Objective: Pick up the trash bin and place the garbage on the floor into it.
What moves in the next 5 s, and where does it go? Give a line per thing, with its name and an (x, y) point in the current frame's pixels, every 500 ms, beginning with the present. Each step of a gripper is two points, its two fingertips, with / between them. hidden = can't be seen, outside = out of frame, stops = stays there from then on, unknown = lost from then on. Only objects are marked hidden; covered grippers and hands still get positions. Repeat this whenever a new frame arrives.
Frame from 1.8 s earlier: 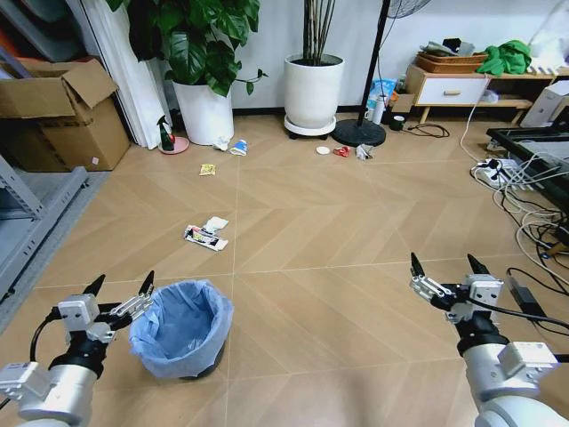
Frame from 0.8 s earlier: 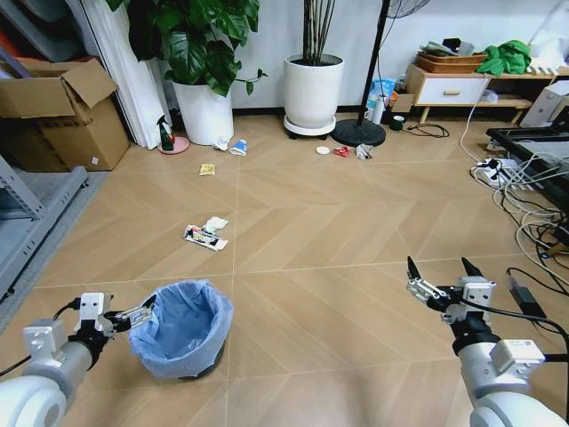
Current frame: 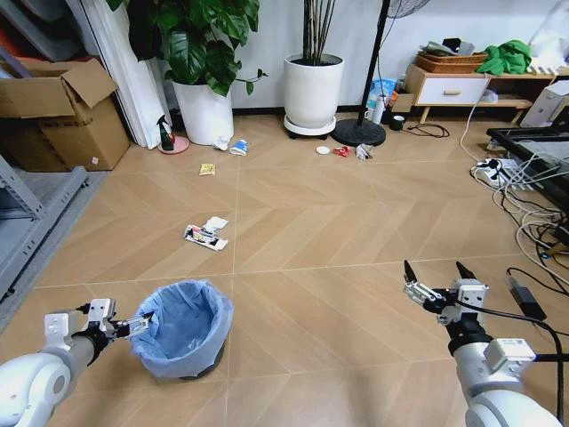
trash bin with blue liner: (181, 329) (183, 329) (184, 328) (183, 327) (179, 321) (174, 309) (169, 294) (175, 293) (180, 292) stops
light blue face mask: (214, 225) (214, 225) (214, 225) (214, 225) (214, 225) (214, 225) (214, 225) (214, 225) (213, 231) (212, 242) hidden
yellow snack packet: (207, 170) (207, 170) (207, 170) (207, 170) (207, 170) (207, 170) (207, 170) (207, 170) (206, 173) (205, 181) (210, 187)
robot's left gripper: (118, 317)/(152, 315) (126, 322)/(158, 320) (139, 323)/(161, 323) (146, 325)/(152, 325) (146, 318)/(147, 318) (144, 299)/(145, 299) (129, 292)/(129, 292) (135, 288)/(135, 288) (139, 288)/(139, 288) stops

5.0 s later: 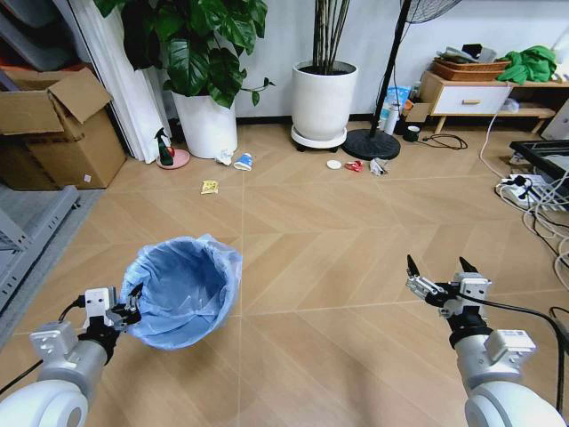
trash bin with blue liner: (181, 292) (181, 292) (181, 292) (181, 292) (181, 292) (178, 292) (170, 291) stops
black and white wrapper: hidden hidden (241, 296) (262, 306) (280, 318) stops
light blue face mask: hidden hidden (248, 274) (269, 284) (287, 296) (293, 301) stops
yellow snack packet: (210, 187) (219, 193) (230, 199) (246, 204) (259, 211) stops
robot's left gripper: (141, 287)/(142, 287) (142, 287)/(142, 287) (142, 287)/(142, 287) (142, 287)/(142, 287) (142, 287)/(142, 287) (139, 287)/(139, 287) (132, 287)/(132, 287) (124, 285)/(124, 285) (126, 284)/(126, 284) (127, 285)/(127, 285) (130, 284)/(130, 284)
robot's right gripper: (457, 258)/(412, 258) (454, 260)/(410, 259) (454, 259)/(409, 259) (453, 260)/(408, 260) (452, 261)/(408, 261) (436, 263)/(396, 264) (367, 273)/(339, 282) (295, 293)/(273, 307) (290, 309)/(269, 323) (297, 315)/(276, 329) (297, 318)/(279, 330)

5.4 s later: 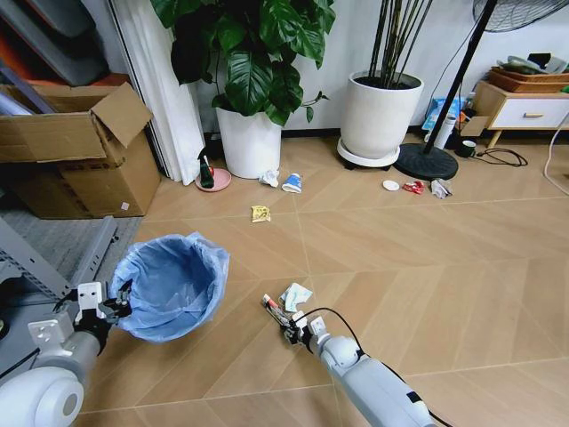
trash bin with blue liner: (171, 287) (172, 288) (178, 299) (185, 288) (192, 278) (191, 275) (186, 280) (183, 281) (184, 282) (189, 286) (189, 285)
black and white wrapper: (281, 318) (285, 318) (285, 270) (237, 244) (188, 217) (180, 239) (192, 288) (193, 298) (193, 300) (197, 303) (197, 303)
robot's left gripper: (131, 283)/(131, 283) (133, 285)/(133, 285) (139, 294)/(140, 294) (151, 288)/(151, 288) (165, 265)/(165, 265) (161, 264)/(161, 264) (153, 270)/(153, 270) (144, 275)/(144, 275) (148, 273)/(148, 273) (153, 277)/(153, 277) (152, 277)/(152, 277)
robot's right gripper: (290, 325)/(282, 330) (288, 329)/(288, 329) (286, 272)/(286, 272) (241, 191)/(241, 191) (182, 222)/(182, 222) (189, 226)/(173, 237) (210, 201)/(177, 219) (294, 212)/(266, 221) (318, 277)/(294, 283) (314, 278)/(291, 285) (308, 285)/(293, 290)

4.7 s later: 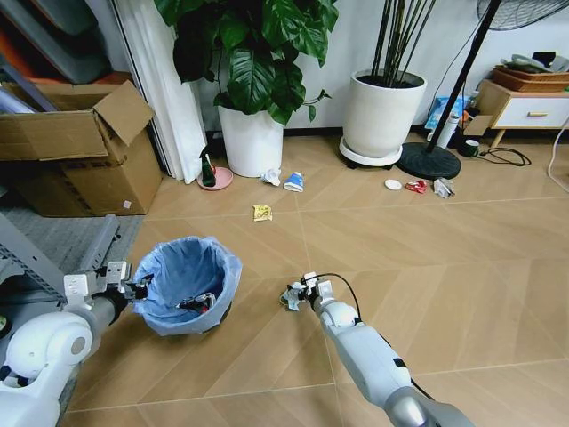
trash bin with blue liner: (188, 286) (190, 285) (190, 287) (190, 289) (193, 290) (198, 290) (196, 282) (197, 278) (199, 279) (198, 280) (198, 283)
black and white wrapper: (196, 303) (199, 303) (198, 305) (198, 307) (202, 308) (207, 308) (208, 297) (210, 293) (210, 295) (209, 296) (210, 300)
light blue face mask: (294, 296) (295, 296) (298, 296) (304, 287) (263, 253) (211, 214) (180, 254) (191, 290) (192, 291) (190, 293) (190, 296)
yellow snack packet: (261, 213) (261, 213) (261, 213) (261, 213) (261, 213) (261, 213) (261, 213) (261, 213) (261, 213) (261, 215) (262, 228)
robot's left gripper: (152, 277)/(152, 277) (154, 276)/(154, 276) (154, 278)/(154, 278) (153, 280)/(153, 280) (157, 284)/(157, 284) (162, 285)/(162, 285) (165, 270)/(165, 270) (165, 268)/(165, 268) (165, 270)/(165, 270) (163, 272)/(164, 272) (164, 275)/(164, 275)
robot's right gripper: (310, 277)/(289, 284) (305, 289)/(295, 292) (304, 293)/(303, 293) (308, 287)/(308, 287) (295, 240)/(295, 241) (226, 193)/(226, 193) (184, 245)/(183, 245) (195, 239)/(178, 248) (274, 200)/(245, 208) (346, 228)/(318, 233) (353, 239)/(325, 243)

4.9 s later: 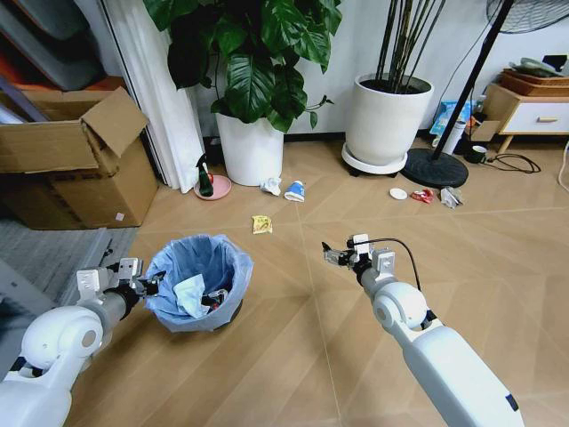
trash bin with blue liner: (198, 283) (198, 285) (198, 286) (196, 288) (185, 293) (171, 299) (162, 297) stops
black and white wrapper: (210, 300) (210, 301) (210, 302) (209, 303) (198, 308) (185, 313) (178, 310) stops
light blue face mask: (190, 296) (191, 297) (192, 299) (189, 300) (177, 306) (163, 312) (154, 310) stops
yellow snack packet: (261, 224) (263, 244) (262, 266) (261, 290) (261, 306) (260, 313) stops
robot's left gripper: (164, 274)/(164, 274) (163, 276)/(164, 276) (164, 277)/(164, 277) (162, 278)/(162, 278) (152, 288)/(152, 288) (133, 294)/(133, 294) (120, 294)/(120, 294) (119, 290)/(119, 290) stops
robot's right gripper: (353, 238)/(325, 242) (353, 241)/(325, 245) (352, 243)/(324, 248) (348, 248)/(320, 253) (341, 259)/(314, 266) (297, 277)/(275, 288) (275, 290)/(255, 304) (271, 301)/(252, 316) (271, 304)/(252, 319) (272, 305)/(257, 315) (267, 308)/(263, 311)

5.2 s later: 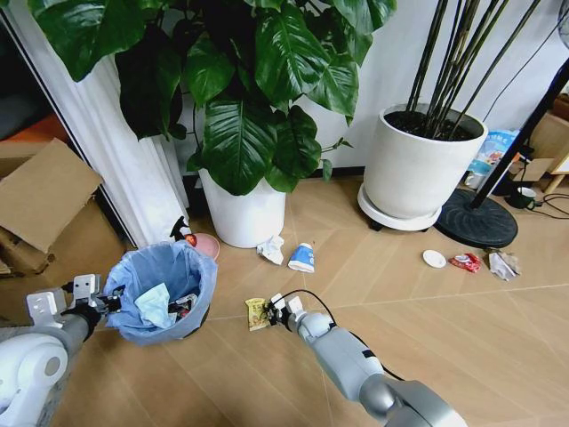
trash bin with blue liner: (161, 293) (163, 293) (166, 295) (179, 300) (180, 297) (177, 292) (180, 289) (179, 289) (179, 293) (179, 297) (182, 300)
black and white wrapper: (179, 306) (180, 306) (184, 310) (194, 315) (195, 312) (193, 308) (195, 305) (194, 305) (194, 308) (195, 312) (198, 315)
light blue face mask: (155, 306) (156, 306) (160, 310) (171, 313) (172, 310) (171, 305) (172, 301) (171, 301) (171, 304) (172, 308) (175, 310)
yellow snack packet: (258, 314) (260, 307) (268, 281) (246, 225) (213, 234) (176, 260) (196, 298) (196, 298) (197, 301) (198, 305) (201, 308)
robot's left gripper: (123, 288)/(123, 288) (125, 289)/(125, 289) (128, 290)/(128, 290) (142, 294)/(143, 294) (148, 282)/(149, 282) (144, 279)/(144, 279) (145, 279)/(145, 279) (143, 280)/(144, 280) (142, 283)/(142, 283) (143, 289)/(144, 289) (146, 291)/(146, 291)
robot's right gripper: (266, 308)/(264, 309) (265, 300)/(265, 300) (274, 275)/(274, 275) (265, 219)/(265, 219) (195, 216)/(195, 216) (176, 237)/(173, 239) (192, 224)/(174, 240) (287, 223)/(260, 237) (348, 242)/(320, 253) (370, 254)/(341, 264) (372, 267)/(342, 277)

